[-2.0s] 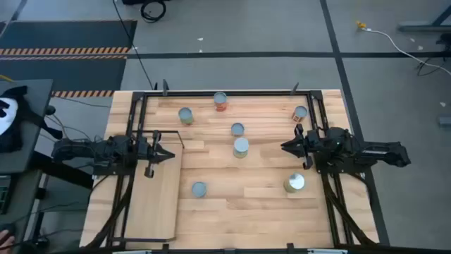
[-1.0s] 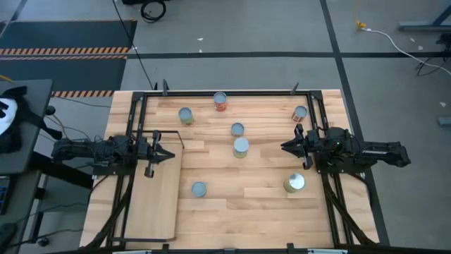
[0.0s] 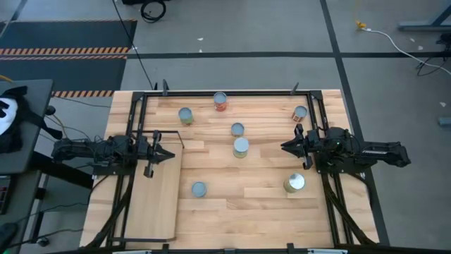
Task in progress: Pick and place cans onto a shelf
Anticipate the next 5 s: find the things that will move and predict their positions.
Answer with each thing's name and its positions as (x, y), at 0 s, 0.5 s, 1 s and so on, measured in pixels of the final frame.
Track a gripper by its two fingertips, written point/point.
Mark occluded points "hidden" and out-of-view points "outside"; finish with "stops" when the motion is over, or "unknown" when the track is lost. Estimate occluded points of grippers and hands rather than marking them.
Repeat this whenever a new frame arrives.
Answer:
green-label can: (186, 116) (186, 116) (186, 116) (186, 116) (186, 116) (189, 114) (192, 115) (192, 118) (172, 139) (153, 155) (148, 155)
robot's left gripper: (175, 155)/(175, 156) (170, 145)/(170, 146) (181, 110)/(182, 111) (172, 102)/(183, 107) (177, 111)/(186, 113) (179, 114)/(187, 113) (186, 112)/(186, 112) (190, 103)/(191, 103) (157, 137)/(157, 137) (146, 149)/(147, 149) (146, 150)/(146, 150)
robot's right gripper: (281, 147)/(281, 145) (281, 147)/(281, 144) (281, 147)/(281, 144) (281, 147)/(281, 144) (281, 147)/(281, 144) (281, 147)/(281, 144) (282, 146)/(282, 143) (284, 142)/(284, 139) (293, 135)/(292, 133) (301, 118)/(300, 117) (280, 100)/(280, 99)

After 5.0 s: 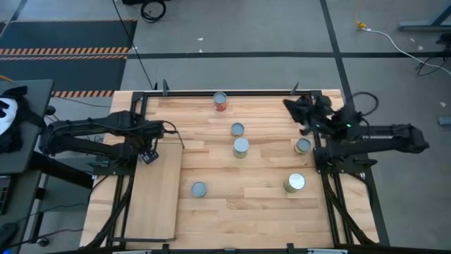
red-label can: (220, 102) (220, 102) (220, 102) (220, 102) (220, 102) (211, 122) (203, 146) (205, 162) (206, 168) (206, 168) hidden
robot's left gripper: (146, 150)/(146, 150) (138, 145)/(140, 148) (144, 137)/(148, 142) (149, 131)/(153, 136) (151, 130)/(155, 135) (160, 135)/(162, 140) (167, 131)/(168, 137) (171, 141)/(172, 149) (195, 146)/(200, 163) (198, 158)/(200, 175) (201, 159)/(203, 176)
robot's right gripper: (280, 100)/(280, 99) (238, 109)/(240, 100) (220, 109)/(222, 100) (216, 106)/(218, 99) (218, 105)/(219, 100) (212, 110)/(212, 110) (202, 160)/(202, 160) (204, 173)/(204, 169) (244, 175)/(241, 157) (264, 169)/(262, 147) (262, 168)/(261, 145)

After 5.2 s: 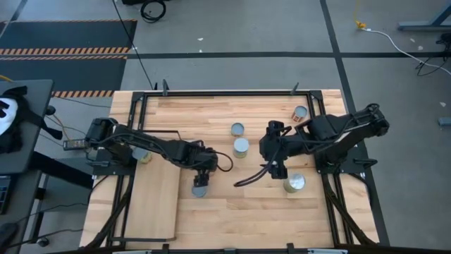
robot's left gripper: (207, 158)/(209, 174) (208, 159)/(212, 174) (197, 158)/(205, 168) (158, 153)/(172, 156) (159, 151)/(173, 152) (159, 148)/(174, 149) (160, 149)/(176, 151) (153, 145)/(171, 150) (139, 150)/(154, 151) (146, 154)/(160, 154) (150, 151)/(163, 151)
robot's right gripper: (261, 165)/(260, 143) (260, 164)/(260, 141) (258, 156)/(260, 135) stops

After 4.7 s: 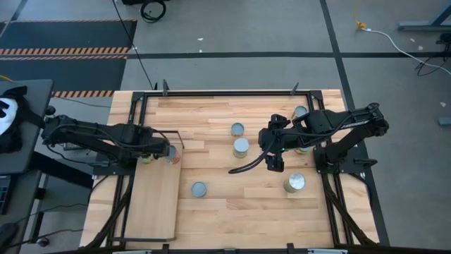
green-label can: (144, 154) (154, 155) (157, 155) (154, 153) (151, 152) stops
robot's left gripper: (147, 154)/(161, 153) (151, 151)/(164, 151) (157, 149)/(171, 149) (147, 149)/(161, 150) (145, 147)/(159, 148) (161, 147)/(175, 148) (168, 153)/(181, 155) (172, 153)/(185, 155) (187, 140)/(196, 147) (203, 133)/(208, 144) (204, 133)/(208, 144)
robot's right gripper: (260, 156)/(262, 137) (260, 157)/(263, 137) (261, 158)/(263, 138) (261, 158)/(263, 138) (261, 157)/(263, 138) (261, 157)/(263, 138) (262, 157)/(264, 138) (263, 158)/(265, 139) (262, 145)/(264, 127) (262, 139)/(265, 121) (257, 138)/(260, 120)

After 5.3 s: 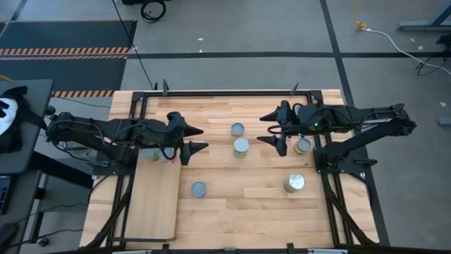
robot's left gripper: (204, 133)/(208, 145) (206, 135)/(208, 150) (204, 156)/(199, 171) (201, 157)/(199, 170) (199, 166)/(196, 178) (199, 164)/(197, 176) (200, 162)/(198, 174) (208, 145)/(207, 158) (231, 125)/(235, 136) (231, 134)/(239, 142) (233, 136)/(239, 142)
robot's right gripper: (257, 138)/(260, 120) (256, 137)/(259, 120) (257, 137)/(259, 120) (256, 136)/(259, 119) (256, 136)/(259, 119) (256, 136)/(259, 119) (256, 136)/(259, 119) (256, 136)/(259, 119) (252, 132)/(254, 112) (269, 110)/(274, 94) (273, 110)/(279, 93)

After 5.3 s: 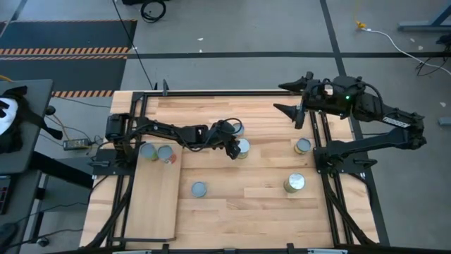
pale green can with shiny lid: (242, 148) (236, 153) (198, 178) (173, 180) (154, 174) (144, 172) (140, 173) (137, 174) (140, 175) (142, 177) (145, 178)
robot's left gripper: (236, 139)/(239, 143) (237, 145)/(237, 145) (198, 170)/(198, 170) (154, 169)/(154, 169) (146, 165)/(146, 165) (147, 165)/(147, 165) (145, 165)/(146, 168) (141, 167)/(143, 172) (127, 173)/(128, 174) (137, 184)/(137, 184) (142, 169)/(142, 169)
robot's right gripper: (273, 104)/(278, 87) (275, 99)/(280, 85) (266, 114)/(267, 97) (248, 122)/(250, 105) (248, 135)/(248, 117) (237, 155)/(238, 136) (235, 152)/(237, 132) (237, 148)/(238, 128) (237, 145)/(238, 126) (237, 145)/(238, 125) (241, 155)/(241, 136)

